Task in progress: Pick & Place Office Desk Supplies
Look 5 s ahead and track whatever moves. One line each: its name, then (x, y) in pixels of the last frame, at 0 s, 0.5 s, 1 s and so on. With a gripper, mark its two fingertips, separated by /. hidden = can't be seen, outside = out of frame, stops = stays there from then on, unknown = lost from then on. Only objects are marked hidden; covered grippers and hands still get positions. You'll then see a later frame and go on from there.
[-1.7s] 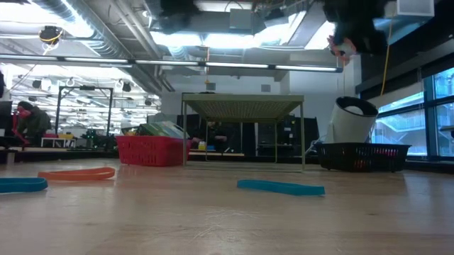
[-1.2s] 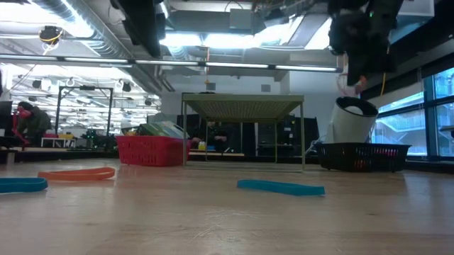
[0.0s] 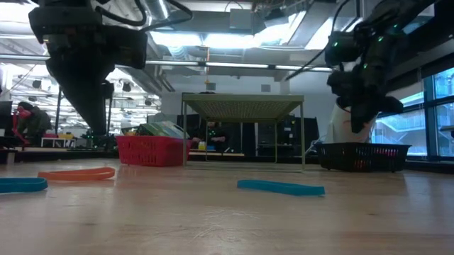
orange rubber band: (355, 130) (355, 137) (355, 142) hidden hidden hidden hidden hidden hidden hidden hidden
orange rubber band: (77, 174) (77, 174) (77, 174) (77, 174) (77, 174) (77, 174) (77, 174) (126, 143) hidden hidden hidden
robot's left gripper: (101, 134)/(99, 130) (98, 134)/(96, 128) (93, 133)/(90, 127) (87, 135)/(85, 128) (66, 168)/(59, 165) (56, 190)/(40, 192) (42, 195)/(42, 195) (115, 133)/(115, 133) (183, 69)/(183, 69) outside outside
robot's right gripper: (354, 132)/(354, 132) (348, 143)/(349, 144) (347, 138)/(360, 144) (348, 129)/(360, 134) (342, 105)/(353, 113) (323, 62)/(332, 74) (315, 22)/(322, 38) (316, 8)/(321, 26) outside/(324, 2) outside outside

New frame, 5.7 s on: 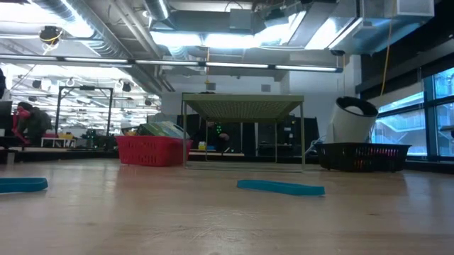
orange rubber band: hidden hidden (327, 4) (355, 57) (352, 101) (352, 125) (351, 137) (349, 137) (350, 133) (355, 131) (361, 130)
robot's left gripper: outside outside outside outside (252, 24)/(254, 10) (267, 71)/(267, 64) (264, 90)/(259, 86) (248, 120)/(239, 119) (251, 153)/(242, 154) (260, 148)/(251, 149) (261, 147)/(253, 148)
robot's right gripper: outside outside outside (355, 50)/(355, 50) (343, 96)/(343, 96) (347, 118)/(347, 118) (355, 142)/(355, 142) (347, 138)/(351, 140) (344, 131)/(357, 141) (356, 125)/(367, 132) (361, 126)/(373, 133)

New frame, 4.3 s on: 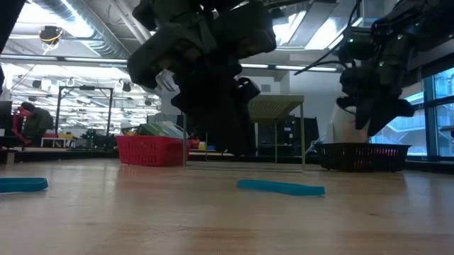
blue rubber band: (281, 187) (281, 187) (281, 187) (281, 187) (281, 187) (286, 186) (292, 186) (284, 187) (263, 149) (263, 49) (250, 16)
robot's left gripper: (251, 153)/(242, 154) (261, 147)/(253, 148) (260, 148)/(253, 148) (258, 149)/(249, 150) (255, 170)/(245, 174) (259, 185)/(248, 188) (254, 210)/(244, 218) (242, 231)/(242, 231) (245, 153)/(245, 153) (256, 55)/(256, 54) (251, 2)/(251, 2)
robot's right gripper: (357, 129)/(368, 136) (360, 123)/(372, 131) (362, 130)/(376, 136) (347, 111)/(359, 119) (326, 36)/(332, 48) (327, 27)/(333, 40) (327, 25)/(332, 38) (327, 24)/(332, 38) (331, 13)/(336, 29) outside/(330, 4) outside

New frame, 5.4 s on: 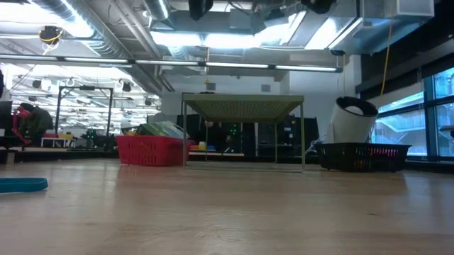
blue rubber band: (236, 6) hidden hidden hidden hidden hidden hidden (316, 33) (338, 92) (351, 120) (354, 129)
robot's left gripper: outside outside outside outside outside outside outside (111, 23)/(106, 12) (73, 86)/(59, 80) (55, 147)/(29, 147) (46, 157)/(13, 158)
robot's right gripper: outside outside outside outside outside outside outside (318, 36)/(318, 36) (342, 97)/(342, 97) (351, 124)/(351, 124) (357, 137)/(357, 137)

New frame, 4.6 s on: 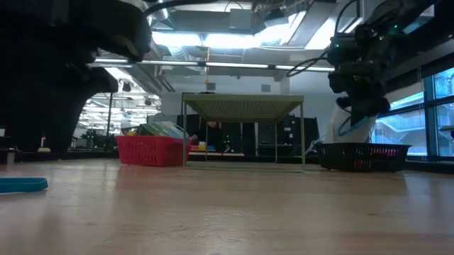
blue rubber band: (353, 125) (355, 130) (356, 135) (354, 135) (354, 135) hidden hidden hidden hidden hidden hidden
blue rubber band: (22, 185) (22, 185) (22, 185) (23, 185) (23, 186) (23, 186) (23, 186) (37, 169) (111, 81) (196, 16) hidden
robot's left gripper: (53, 153)/(25, 152) (47, 157)/(16, 158) (49, 158)/(18, 160) (46, 188)/(13, 198) (24, 208)/(22, 209) (23, 210)/(23, 210) (25, 201)/(25, 201) (44, 172)/(44, 172) (124, 68)/(124, 68) (212, 5)/(212, 5) outside
robot's right gripper: (352, 127)/(352, 127) (357, 138)/(357, 138) (356, 137)/(356, 137) (352, 135)/(352, 135) (352, 135)/(352, 135) (358, 137)/(362, 140) (355, 134)/(364, 141) (354, 127)/(361, 136) (345, 86)/(349, 98) (324, 7)/(324, 23) outside

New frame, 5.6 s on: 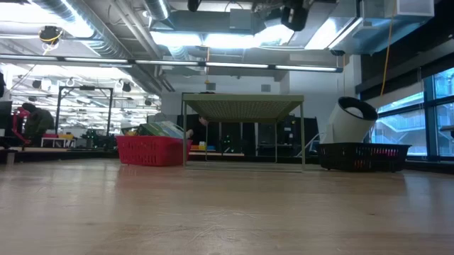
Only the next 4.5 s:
blue rubber band: hidden hidden (241, 4) (253, 5) (259, 7) (260, 9) (287, 30) (342, 67) (370, 108) (374, 133)
robot's right gripper: outside outside outside outside outside outside (282, 20)/(282, 20) (347, 63)/(347, 63) (366, 113)/(366, 113) (364, 133)/(364, 133)

